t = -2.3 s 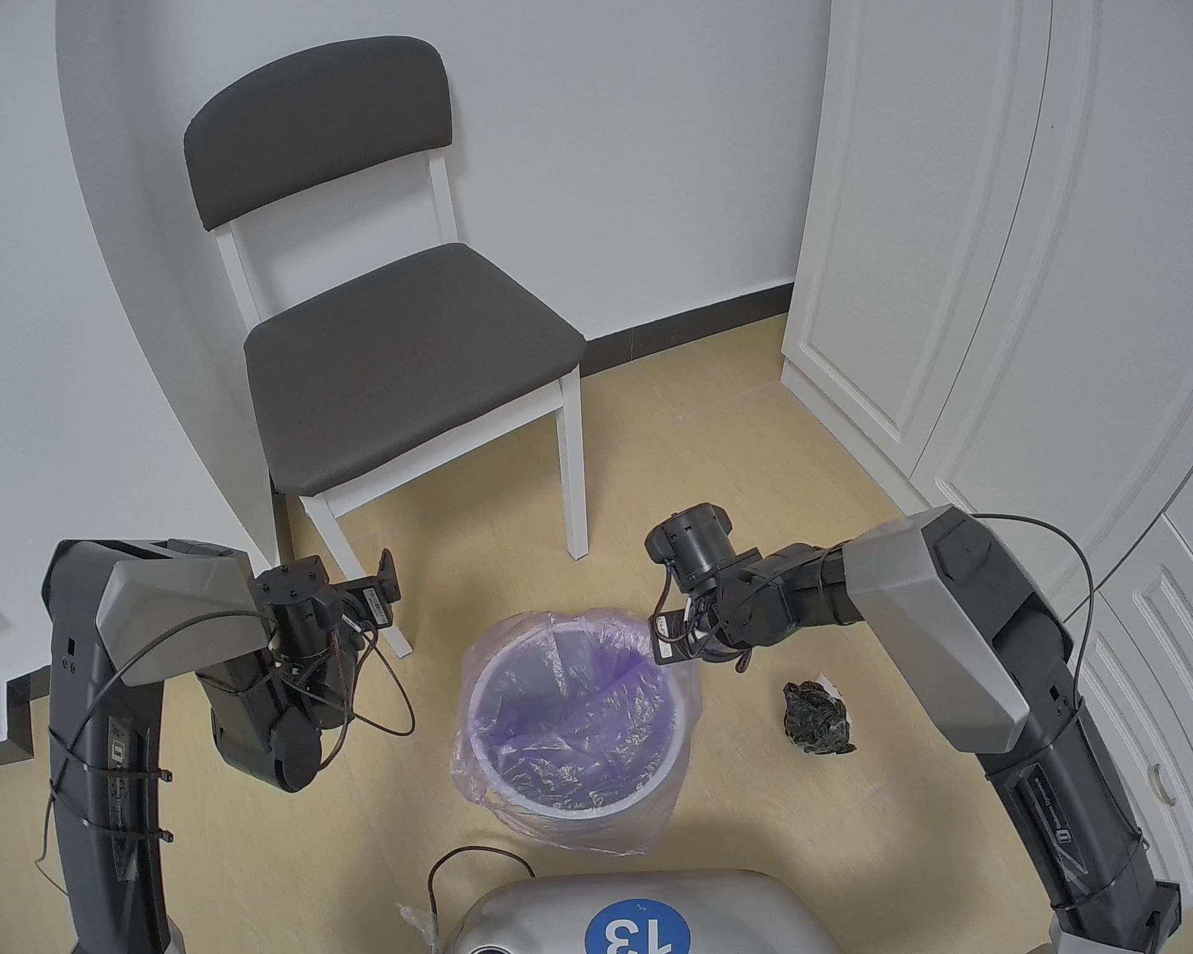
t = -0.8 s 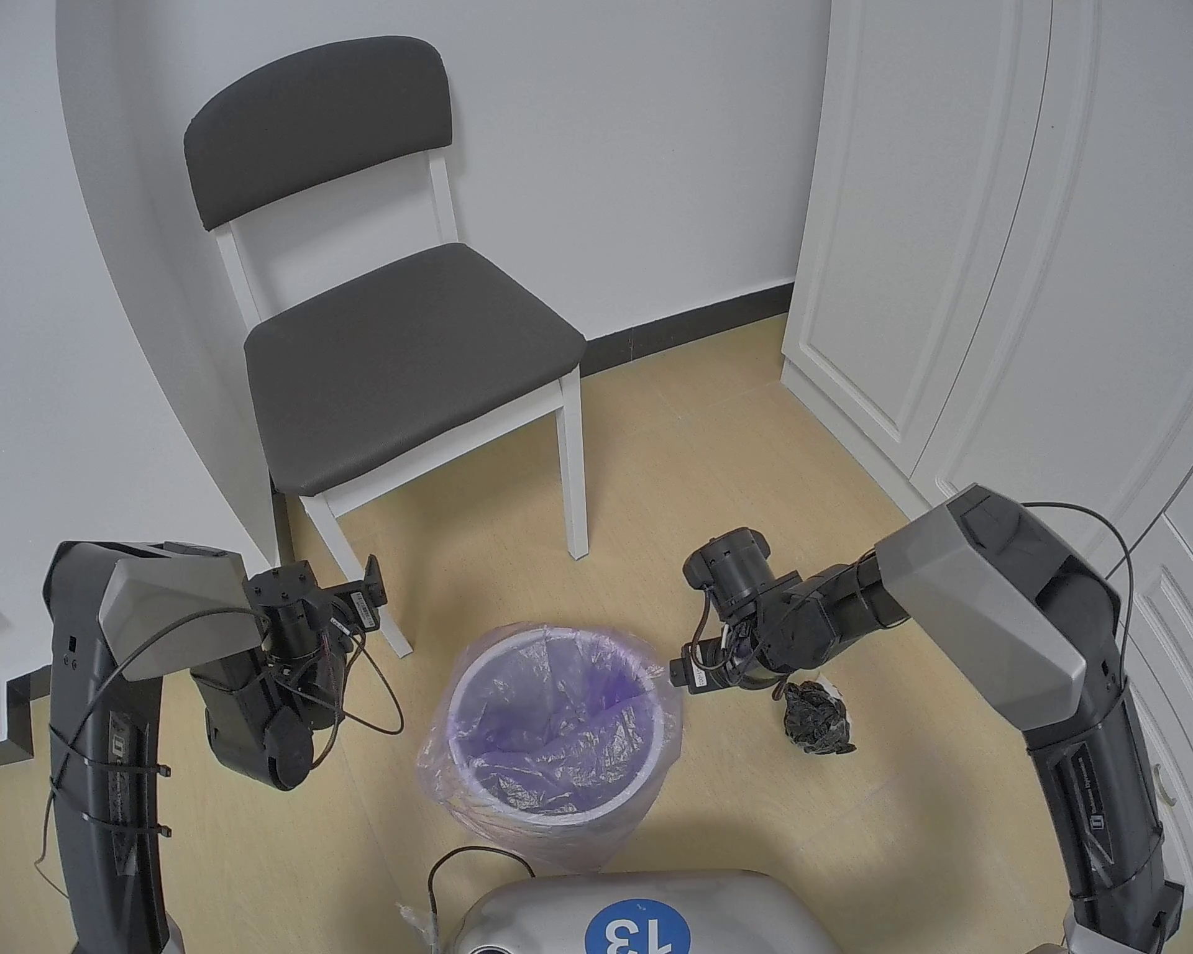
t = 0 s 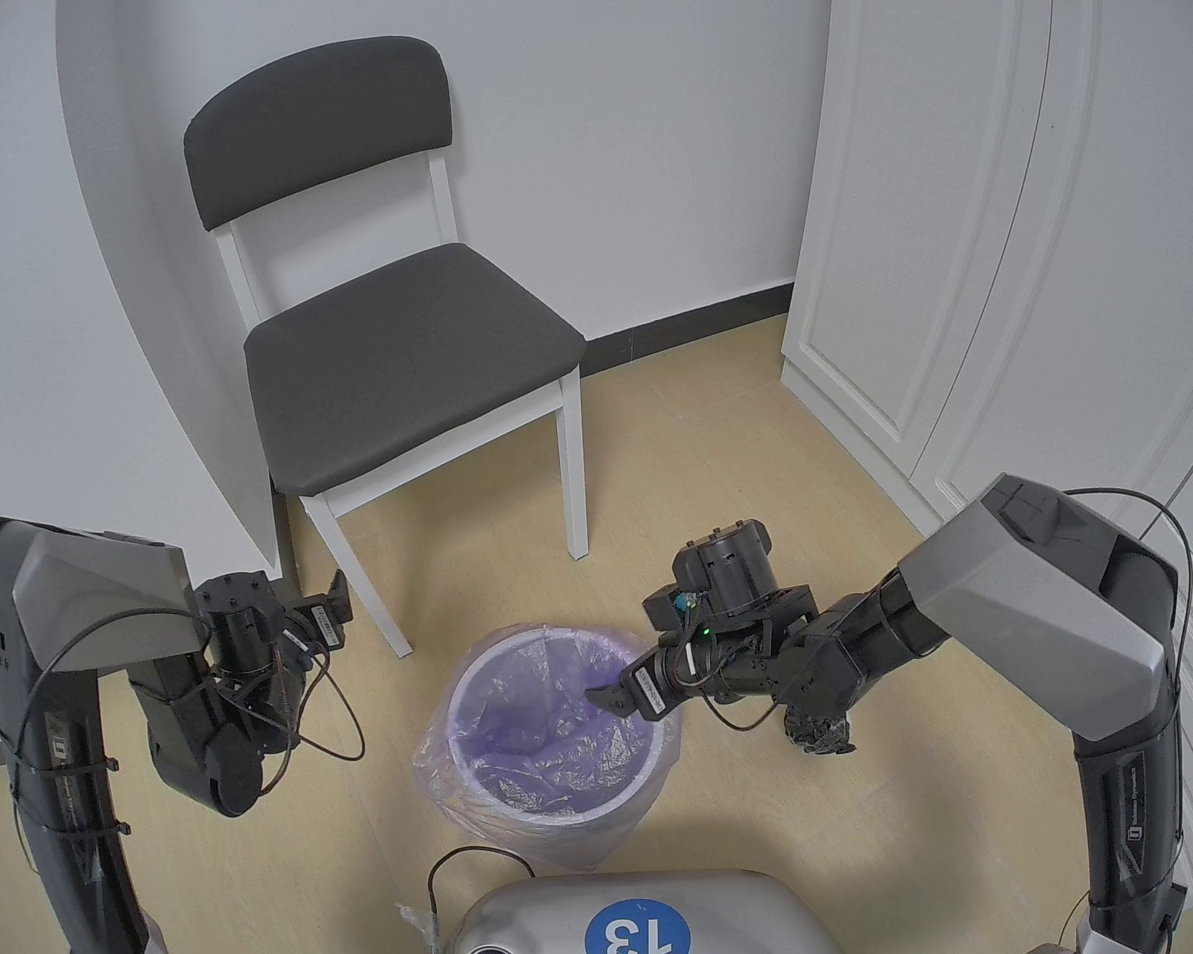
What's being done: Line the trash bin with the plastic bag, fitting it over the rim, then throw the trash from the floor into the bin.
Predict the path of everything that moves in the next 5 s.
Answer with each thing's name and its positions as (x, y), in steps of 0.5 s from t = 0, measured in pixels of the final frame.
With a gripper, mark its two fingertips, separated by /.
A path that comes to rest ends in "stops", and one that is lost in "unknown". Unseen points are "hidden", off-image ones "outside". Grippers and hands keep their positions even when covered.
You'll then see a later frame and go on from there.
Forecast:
robot's left gripper: (254, 599)/(334, 579) (229, 587)/(310, 563) (232, 584)/(315, 560) (236, 583)/(321, 559) (238, 584)/(323, 561) (243, 578)/(331, 556) stops
robot's right gripper: (587, 700)/(653, 644) (611, 770)/(642, 695) (600, 748)/(628, 676) (591, 758)/(618, 691) (600, 759)/(618, 712) (612, 749)/(613, 746) (612, 798)/(612, 795) (635, 795)/(636, 792) (657, 766)/(658, 763) (674, 715)/(676, 712) (662, 767)/(663, 764)

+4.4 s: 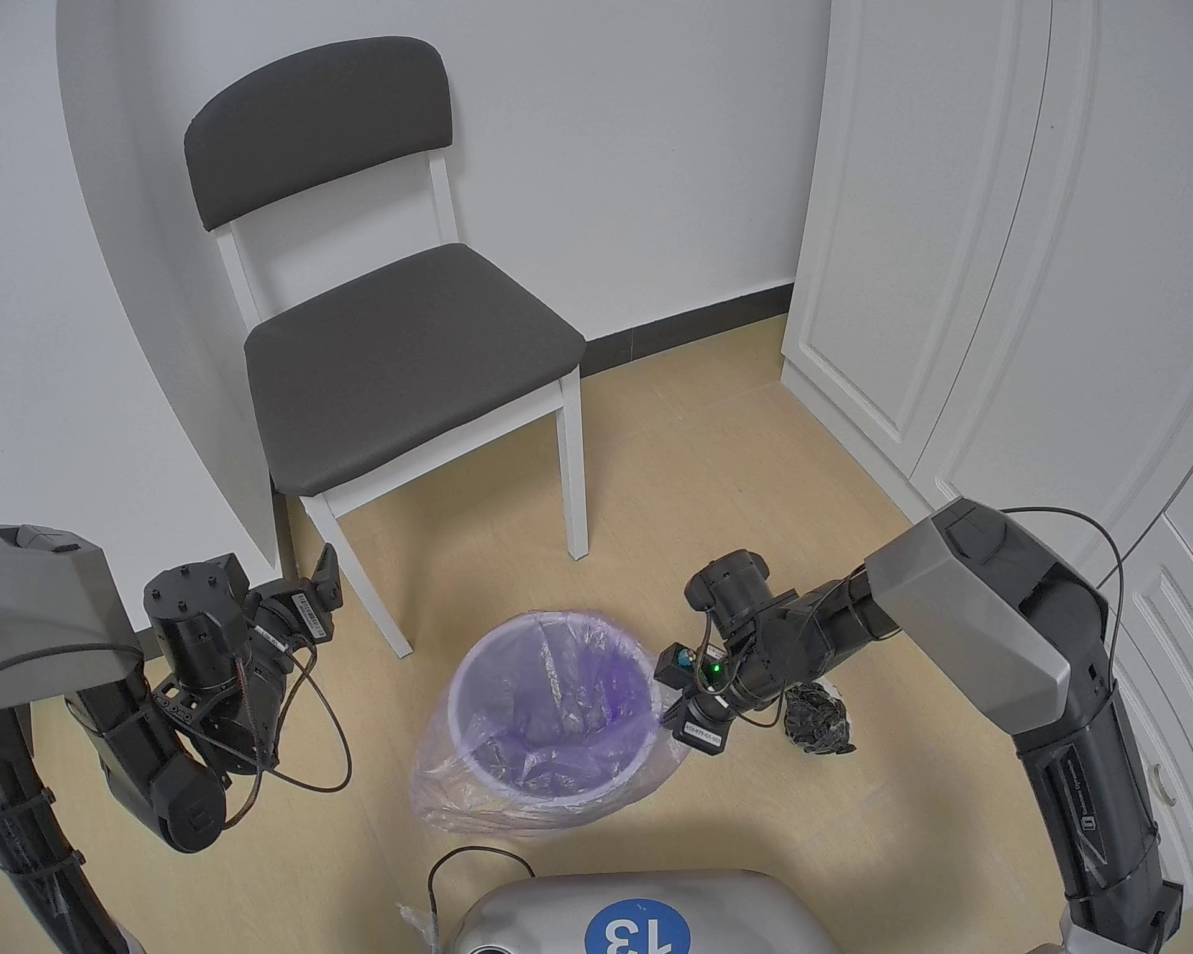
robot's left gripper: (242, 578)/(332, 555) (246, 579)/(336, 556) (265, 585)/(357, 566) (315, 613)/(415, 625) (391, 623)/(481, 668) (434, 665)/(508, 721) (459, 655)/(528, 713) (425, 645)/(486, 703) (409, 660)/(478, 713) (403, 655)/(489, 697) (362, 690)/(456, 731)
robot's right gripper: (670, 718)/(671, 714) (671, 759)/(672, 756) (648, 804)/(660, 751) (658, 836)/(677, 755) (677, 803)/(718, 724) (792, 657)/(843, 614) (861, 593)/(907, 574) (865, 611)/(910, 596) (860, 632)/(904, 618) (819, 656)/(864, 641) (768, 699)/(817, 680)

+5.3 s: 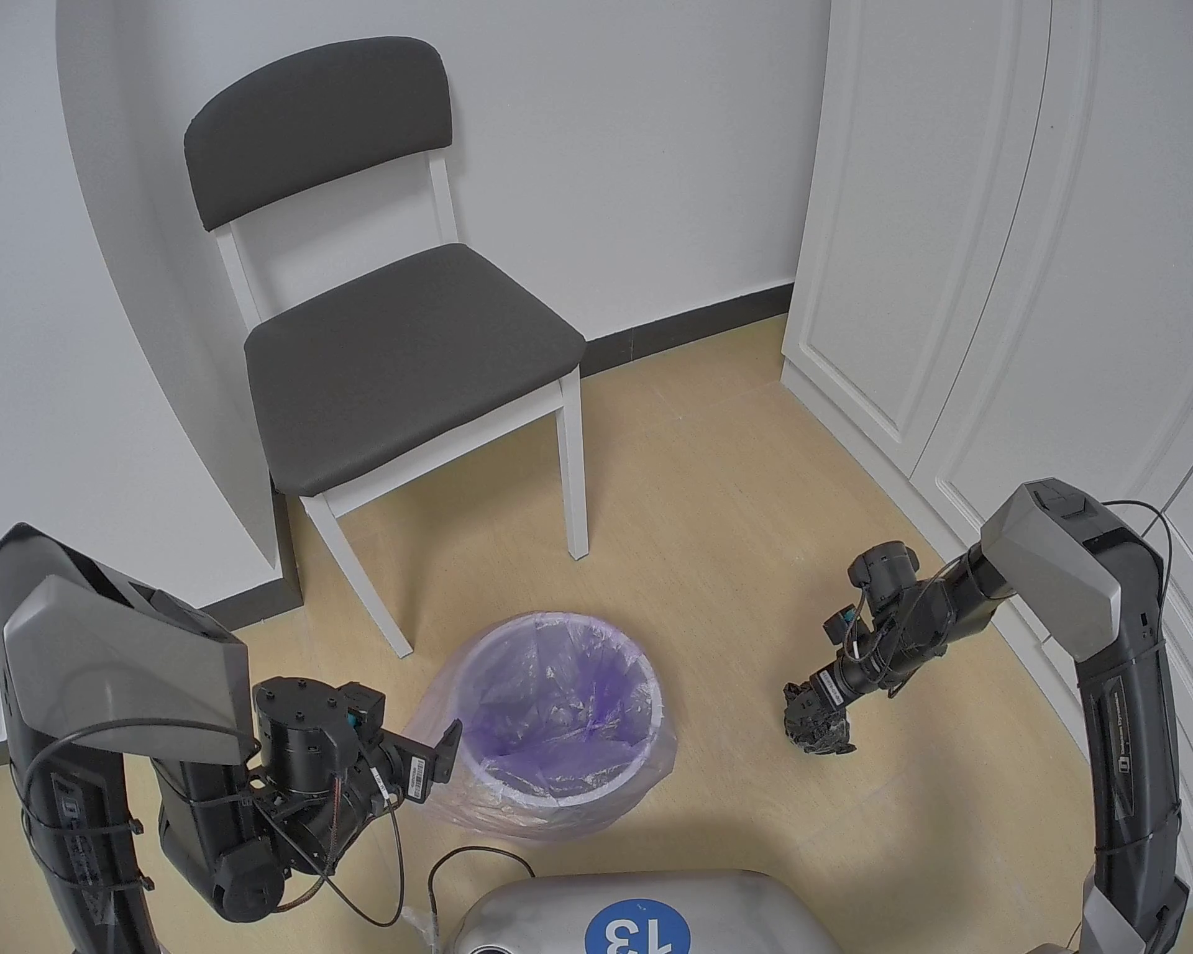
white round trash bin: (557, 710) (557, 710) (557, 701) (557, 689) stops
translucent purple plastic bag: (546, 725) (546, 725) (546, 715) (545, 706) stops
crumpled black and white trash: (816, 717) (816, 717) (815, 710) (813, 701) (813, 695) (813, 695) (812, 695) (810, 696) (816, 688) (834, 657) (863, 603)
robot's left gripper: (362, 692)/(457, 729) (375, 705)/(471, 735) (380, 719)/(474, 746) (382, 720)/(476, 746) (384, 725)/(478, 752) (384, 730)/(477, 757) (386, 732)/(479, 758) (387, 732)/(480, 759) (389, 733)/(484, 760) (393, 728)/(491, 756) (384, 718)/(484, 744)
robot's right gripper: (797, 705)/(852, 670) (797, 689)/(847, 643) (789, 697)/(837, 650) (784, 680)/(832, 633) (786, 686)/(828, 638) (784, 698)/(824, 652) (783, 701)/(823, 655) (801, 679)/(803, 677) (815, 666)/(817, 664) (842, 629)/(845, 627) (889, 569)/(892, 567)

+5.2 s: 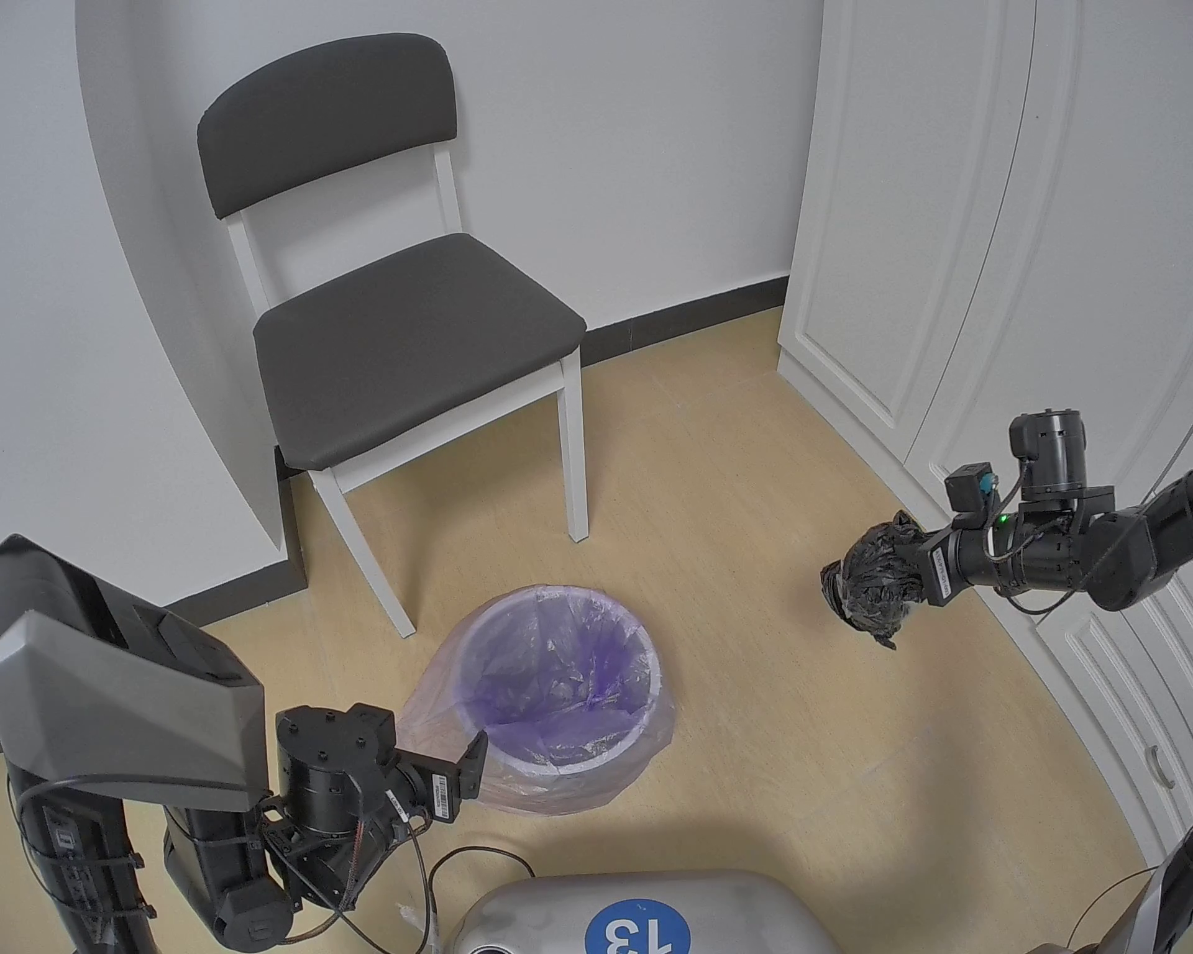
crumpled black and white trash: (876, 578) (856, 518) (779, 408) (661, 427) (542, 445) (541, 534) (539, 622) (544, 675) (544, 700) (552, 682) (566, 680)
robot's left gripper: (379, 714)/(481, 741) (343, 683)/(448, 700) (319, 655)/(426, 662) (307, 642)/(415, 646) (302, 638)/(410, 641) (300, 638)/(407, 641) stops
robot's right gripper: (899, 539)/(903, 537) (883, 478)/(887, 475) (823, 349)/(828, 346) (638, 349)/(643, 349) (562, 415)/(566, 416) (541, 534)/(546, 534) (533, 608)/(538, 607) (538, 649)/(542, 649) (532, 702)/(536, 701) (560, 631)/(564, 631) (573, 647)/(577, 646)

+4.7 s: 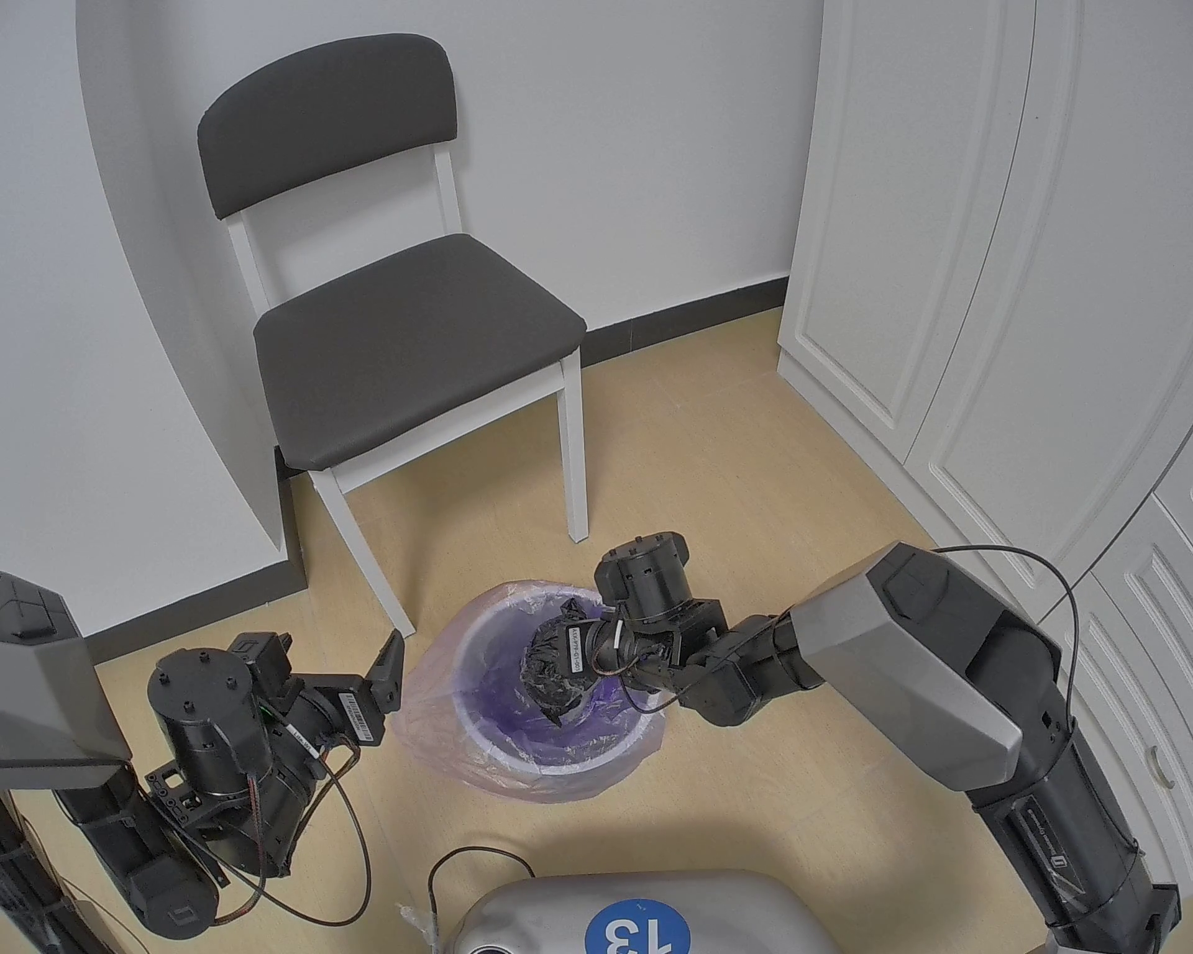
crumpled black and white trash: (561, 665) (569, 689) (550, 671) (565, 674) (558, 694) (556, 705) stops
robot's left gripper: (293, 642)/(398, 643) (294, 643)/(399, 644) (293, 644)/(399, 645) (293, 643)/(398, 644) (293, 643)/(398, 644) (295, 650)/(400, 653) (325, 672)/(424, 688) (327, 645)/(407, 666) (344, 668)/(419, 687) (365, 674)/(440, 694) (385, 676)/(461, 695)
robot's right gripper: (573, 633)/(577, 633) (565, 673)/(569, 672) (549, 631)/(553, 630) (565, 645)/(569, 645) (542, 654)/(590, 650) (535, 642)/(615, 636) (634, 626)/(719, 618) (845, 549)/(919, 561) (957, 526)/(1021, 549) (936, 547)/(1002, 565) (923, 558)/(991, 571)

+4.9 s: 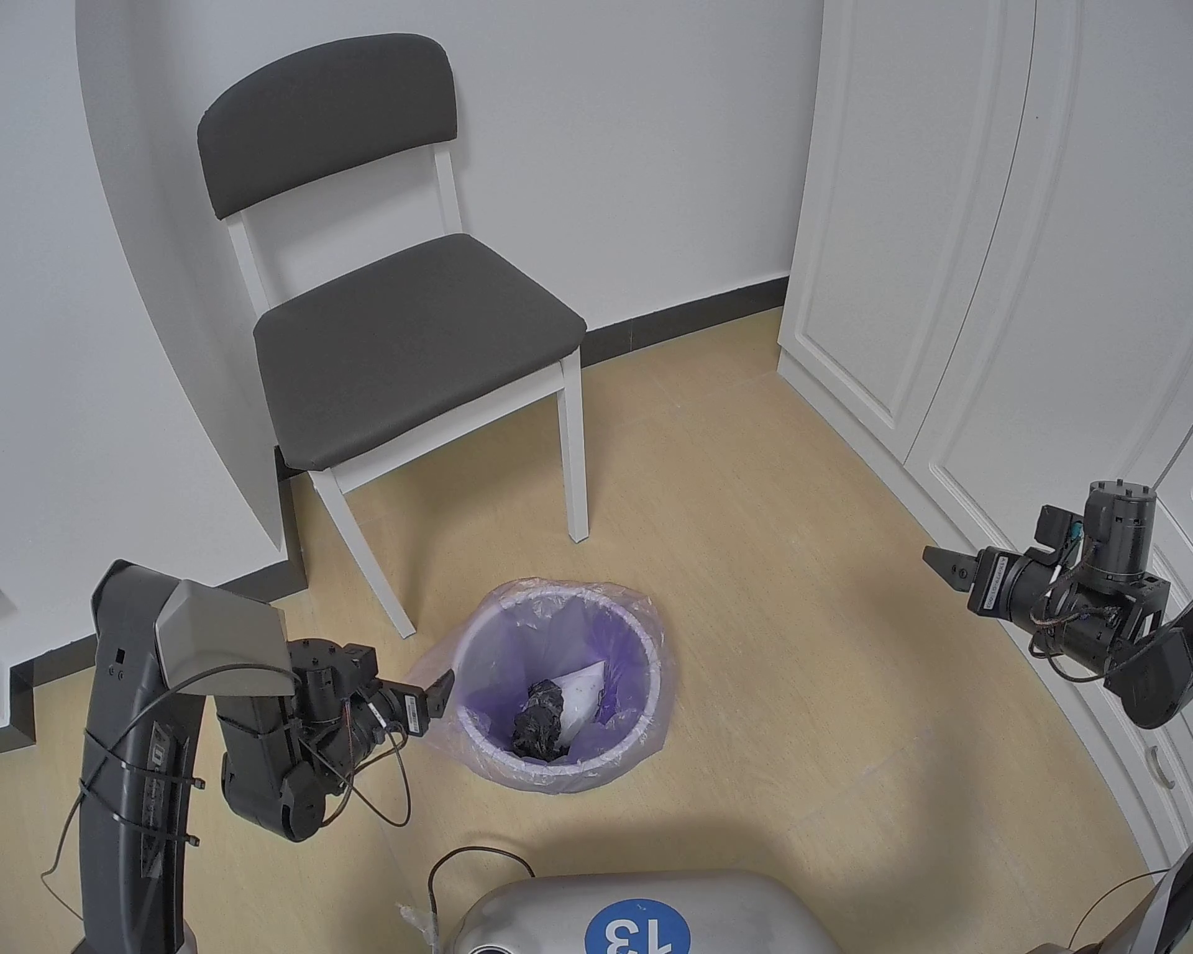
robot's left gripper: (380, 669)/(455, 685) (362, 672)/(435, 694) (379, 683)/(446, 711) (396, 652)/(461, 682) (343, 647)/(410, 673) (282, 645)/(350, 666) (311, 641)/(381, 662) (374, 642)/(441, 645) (398, 629)/(463, 625) (391, 634)/(453, 623) (409, 642)/(412, 641)
robot's right gripper: (927, 552)/(994, 567) (919, 569)/(987, 579) (908, 568)/(978, 573) (904, 575)/(976, 572) (908, 561)/(980, 560) (938, 506)/(1009, 512) (970, 490)/(1038, 503) (987, 506)/(1054, 518) (993, 508)/(1062, 516) (987, 525)/(1056, 527) (987, 532)/(1056, 532)

